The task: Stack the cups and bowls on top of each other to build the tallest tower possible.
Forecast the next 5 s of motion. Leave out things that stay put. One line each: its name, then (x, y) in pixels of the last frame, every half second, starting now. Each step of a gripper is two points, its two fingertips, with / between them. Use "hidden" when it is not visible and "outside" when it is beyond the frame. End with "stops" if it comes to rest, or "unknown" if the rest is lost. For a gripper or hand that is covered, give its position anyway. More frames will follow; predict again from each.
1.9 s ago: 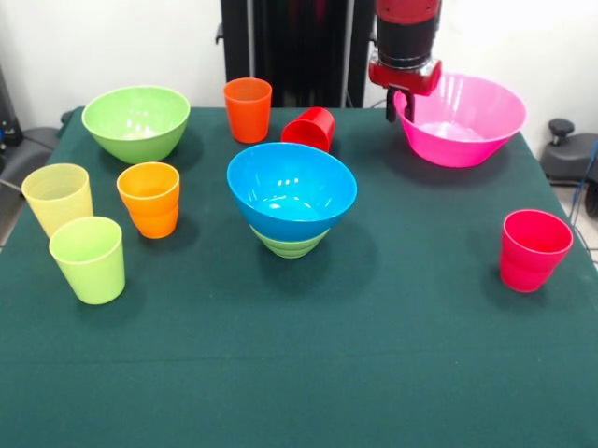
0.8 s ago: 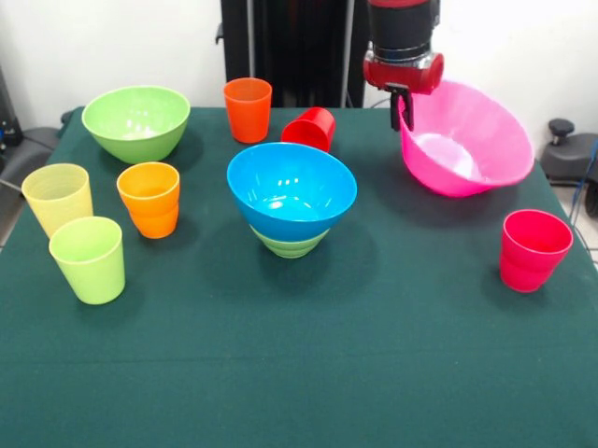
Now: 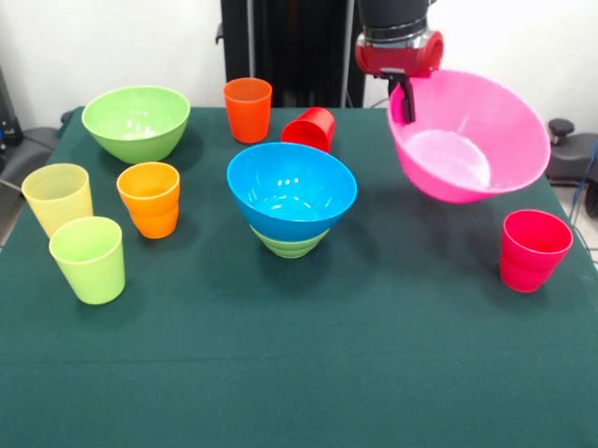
large pink bowl: (467, 135) (485, 118) (505, 99) (489, 88) (445, 85) (418, 89) (391, 96) (355, 110) (345, 114) (313, 118) (293, 121)
gripper: (407, 120)/(407, 120) (419, 105)/(419, 105) (430, 87)/(430, 87) (404, 79)/(404, 79) (371, 71)/(371, 71) (351, 72)/(351, 72) (328, 80)/(328, 80) (300, 92)/(300, 92) (284, 100)/(284, 100) (260, 102)/(260, 102) (245, 105)/(245, 105)

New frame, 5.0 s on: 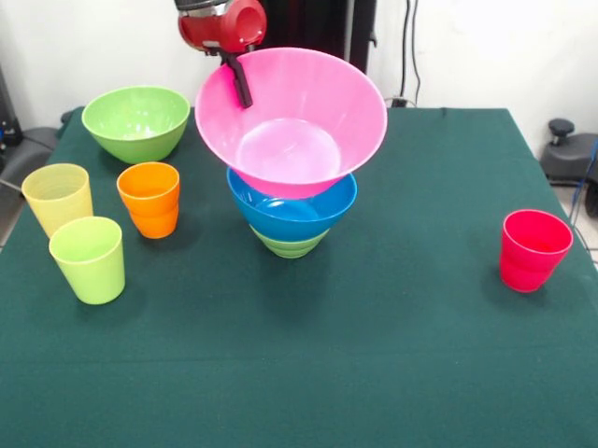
large pink bowl: (291, 121) (297, 126) (311, 128) (313, 132) (312, 131) (306, 130) (302, 129) (298, 131) (290, 137) stops
gripper: (244, 105)/(244, 105) (256, 110)/(256, 110) (269, 114)/(269, 114) (275, 116)/(275, 116) (274, 116)/(274, 116) (264, 115)/(264, 115) (258, 114)/(258, 114) (256, 116)/(256, 116) (247, 122)/(247, 122) stops

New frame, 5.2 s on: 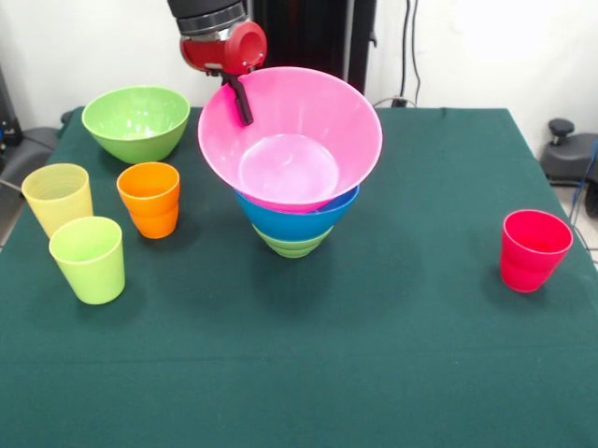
gripper: (245, 123)/(245, 123) (249, 123)/(249, 123) (252, 124)/(252, 124) (247, 123)/(247, 123) (244, 123)/(244, 123) (246, 123)/(246, 123) (250, 123)/(250, 123) (264, 126)/(242, 122) (261, 128)/(240, 125) (250, 125)/(229, 121) (231, 105)/(210, 101)

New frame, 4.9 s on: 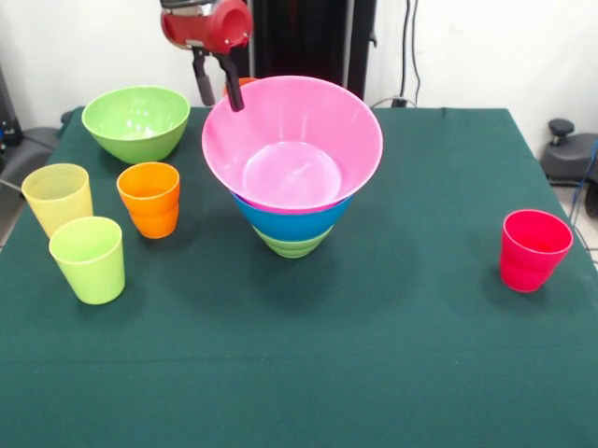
gripper: (237, 110)/(215, 106) (216, 102)/(195, 97) (200, 106)/(180, 101) (171, 108)/(152, 103) (138, 110)/(120, 105) (131, 122)/(113, 116) (136, 131)/(119, 123) (135, 134)/(119, 124) (151, 148)/(135, 137) (160, 156)/(145, 146) (158, 153)/(143, 141)

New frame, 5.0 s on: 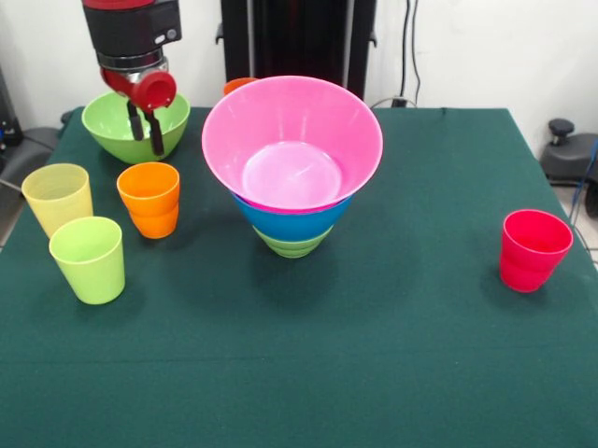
large green bowl: (136, 123) (136, 123) (136, 123) (136, 123) (136, 123) (136, 123) (136, 123) (135, 122) (135, 122) (134, 122) (125, 117)
gripper: (159, 153)/(144, 142) (150, 148)/(136, 136) (146, 144)/(132, 132) (154, 144)/(140, 131) (162, 145)/(149, 132) (167, 148)/(154, 135) (166, 150)/(153, 137) (169, 152)/(156, 138) (171, 152)/(158, 139) (171, 152)/(158, 139) (156, 142)/(155, 141)

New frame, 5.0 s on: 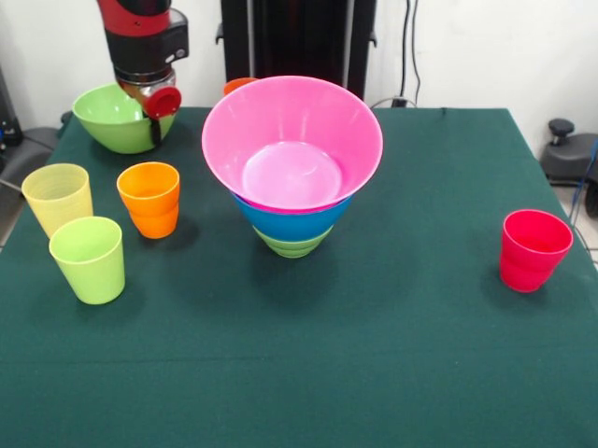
large green bowl: (125, 117) (123, 115) (115, 117) (111, 118) (108, 117) (106, 108) (108, 93) (101, 89) (97, 91) (89, 99) (92, 102)
gripper: (156, 142)/(154, 141) (150, 139)/(149, 138) (135, 133)/(135, 133) (129, 131)/(129, 131) (131, 130)/(131, 130) (130, 119)/(130, 119) (133, 107)/(133, 107) (126, 102)/(126, 102) (122, 105)/(122, 105) (115, 114)/(115, 114) (118, 116)/(118, 116)

